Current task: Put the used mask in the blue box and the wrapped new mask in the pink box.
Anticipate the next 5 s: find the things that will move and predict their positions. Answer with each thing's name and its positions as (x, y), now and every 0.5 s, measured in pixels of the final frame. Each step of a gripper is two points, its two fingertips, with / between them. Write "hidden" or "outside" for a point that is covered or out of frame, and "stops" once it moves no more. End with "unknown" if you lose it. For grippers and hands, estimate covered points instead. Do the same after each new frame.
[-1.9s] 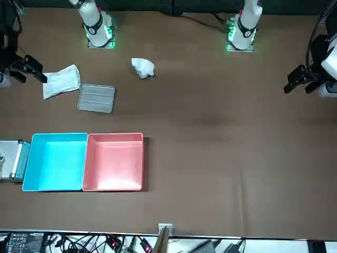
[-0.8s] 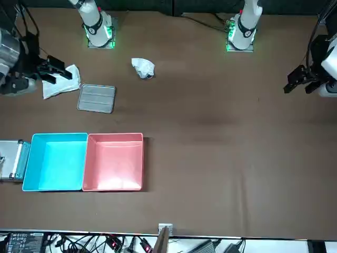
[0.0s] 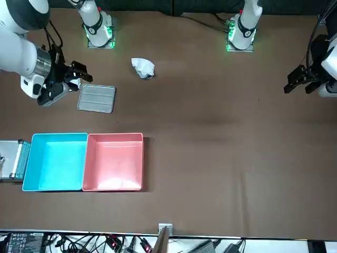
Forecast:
crumpled used white mask: (143, 68) (143, 68) (143, 68) (143, 68) (143, 68) (143, 68) (143, 68) (143, 68) (143, 68) (144, 69) (135, 76)
left gripper: (92, 81)/(78, 89) (104, 80)/(91, 90) (107, 78)/(94, 89) (114, 81)/(102, 92) (129, 76)/(119, 87) (143, 72)/(134, 82) (146, 69)/(138, 77) (146, 68)/(140, 76) (144, 70)/(141, 74) (143, 71)/(142, 73) (131, 76)/(130, 78)

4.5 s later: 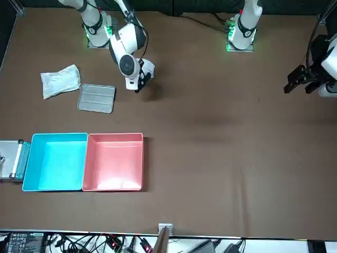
crumpled used white mask: (144, 69) (135, 76) (126, 83) (108, 97) (86, 113) (70, 126) (59, 140) (57, 155) (59, 160) stops
left gripper: (143, 71)/(142, 73) (131, 76)/(130, 78) (120, 82)/(118, 84) (100, 94)/(99, 96) (77, 108)/(77, 111) (63, 120)/(63, 123) (53, 134)/(52, 136) (52, 148)/(52, 150) (53, 152)/(52, 156) (54, 144)/(52, 147) (62, 119)/(61, 122)

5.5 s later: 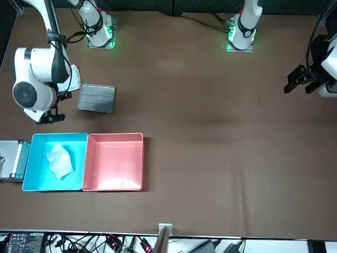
plastic-wrapped new mask: (61, 82) (61, 82) (61, 82) (61, 82) (61, 82) (61, 82) (61, 82) (61, 82) (60, 81) (58, 81) (53, 80)
left gripper: (71, 94)/(70, 97) (65, 81)/(64, 84) (55, 76)/(55, 80) (64, 80)/(63, 84) (79, 77)/(79, 81) (83, 75)/(82, 79) (84, 74)/(83, 78) (85, 73)/(84, 77) (84, 75)/(83, 77) (81, 76)/(80, 78) (70, 72)/(69, 74)

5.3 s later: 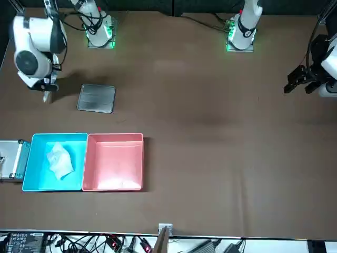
plastic-wrapped new mask: (51, 78) (55, 92) (71, 119) (89, 134) (104, 143) (110, 147) (114, 156) stops
left gripper: (62, 67)/(61, 69) (64, 72)/(63, 74) (78, 98)/(77, 100) (96, 119)/(95, 122) (113, 135)/(111, 138) (117, 143)/(116, 146) (117, 148)/(115, 152) (99, 140)/(97, 144) (77, 130)/(76, 133) (62, 114)/(58, 117) (51, 94)/(30, 92)

